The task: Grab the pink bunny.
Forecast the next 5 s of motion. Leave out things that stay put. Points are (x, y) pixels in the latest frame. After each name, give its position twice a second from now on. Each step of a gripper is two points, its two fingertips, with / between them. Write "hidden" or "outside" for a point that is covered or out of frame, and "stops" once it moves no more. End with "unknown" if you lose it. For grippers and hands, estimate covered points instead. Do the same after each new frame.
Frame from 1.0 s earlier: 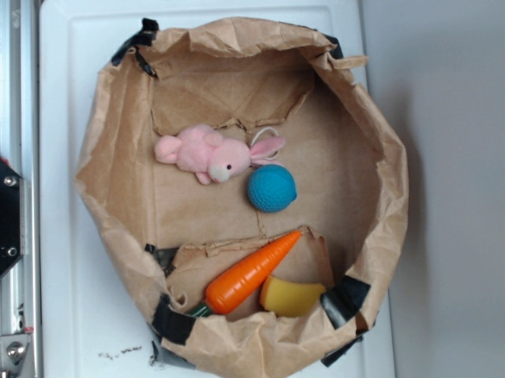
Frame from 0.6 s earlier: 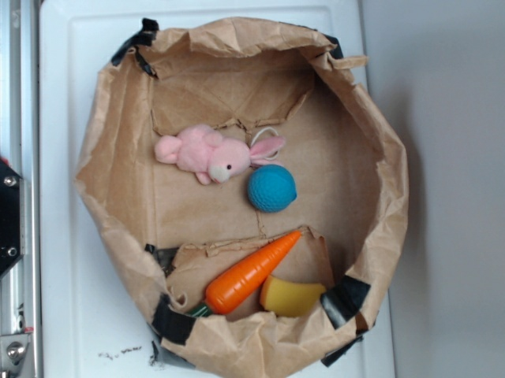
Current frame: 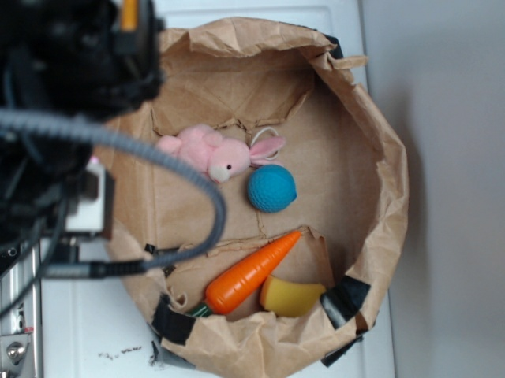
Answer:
blue dimpled ball: (271, 188) (271, 188) (271, 188) (271, 188) (271, 188) (271, 188) (271, 188) (271, 188) (271, 188) (273, 178) (273, 184)
robot's right gripper: (104, 114)/(89, 252) (123, 97)/(106, 233) (214, 99)/(205, 205) (240, 108)/(227, 198) (212, 130)/(193, 212) (216, 142)/(196, 218) (215, 147)/(196, 217) (199, 162)/(188, 204) (191, 170)/(184, 197) (183, 177)/(179, 198) (180, 164)/(174, 189)

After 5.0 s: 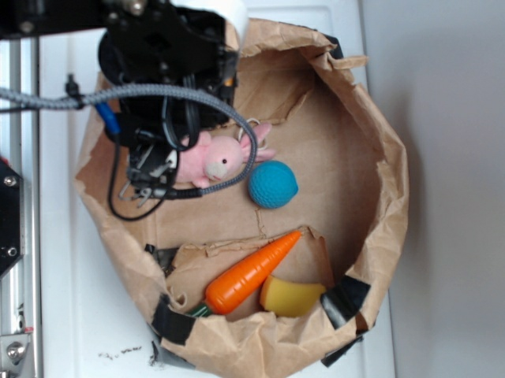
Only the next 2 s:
pink plush bunny: (208, 158) (208, 158) (208, 158) (213, 159) (220, 160)
robot's right gripper: (180, 164)/(174, 189) (205, 138)/(194, 195) (214, 146)/(198, 218) (216, 152)/(202, 219) (224, 164)/(216, 214)

